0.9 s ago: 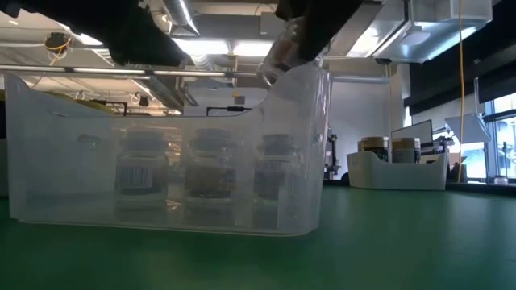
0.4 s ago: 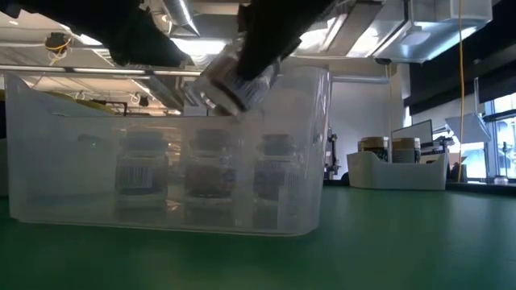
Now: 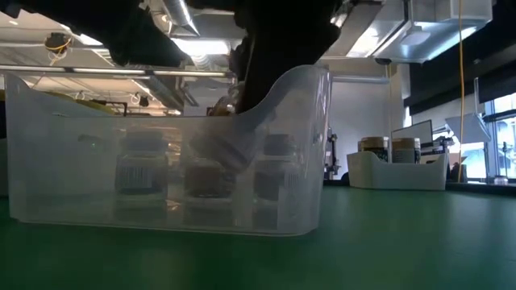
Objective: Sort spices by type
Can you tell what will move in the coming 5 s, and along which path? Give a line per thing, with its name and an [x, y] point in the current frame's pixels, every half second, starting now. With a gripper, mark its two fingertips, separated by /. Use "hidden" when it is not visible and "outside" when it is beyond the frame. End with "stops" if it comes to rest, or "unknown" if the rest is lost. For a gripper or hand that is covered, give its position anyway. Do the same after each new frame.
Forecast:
glass spice jar with barcode label: [237, 130] [243, 162] [236, 166] [231, 170] stops
translucent plastic bin: [168, 163] [192, 163] stops
glass spice jar with dark barcode label: [142, 168] [156, 170] stops
glass spice jar with dark label: [277, 172] [288, 173] stops
robot's left gripper: [181, 64]/[186, 57] [181, 64]/[186, 57] [181, 64]/[186, 57] [182, 63]/[186, 55] [181, 52]/[179, 46] [149, 44]/[149, 43] [144, 41]/[143, 41] [144, 41]/[144, 41] [139, 55]/[139, 55] [124, 38]/[123, 38] [125, 49]/[125, 48]
robot's right gripper: [253, 126]/[244, 135] [252, 165]/[245, 168] [248, 162]/[241, 166] [294, 71]/[276, 90] [355, 79]/[332, 82] [384, 14]/[366, 34] [384, 24]/[371, 41] [388, 51]/[381, 65] [394, 51]/[388, 58] [405, 49]/[404, 50] [410, 72]/[409, 73]

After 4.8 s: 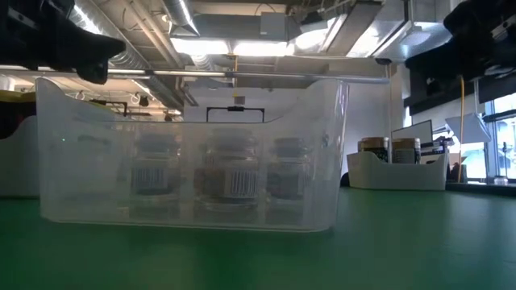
robot's left gripper: [124, 44]/[124, 44] [131, 55]/[131, 55] [128, 62]/[128, 62] [133, 70]/[133, 70] stops
robot's right gripper: [407, 62]/[407, 62] [409, 79]/[408, 80] [409, 83]/[408, 84] [408, 93]/[407, 94] [411, 74]/[410, 75] stops

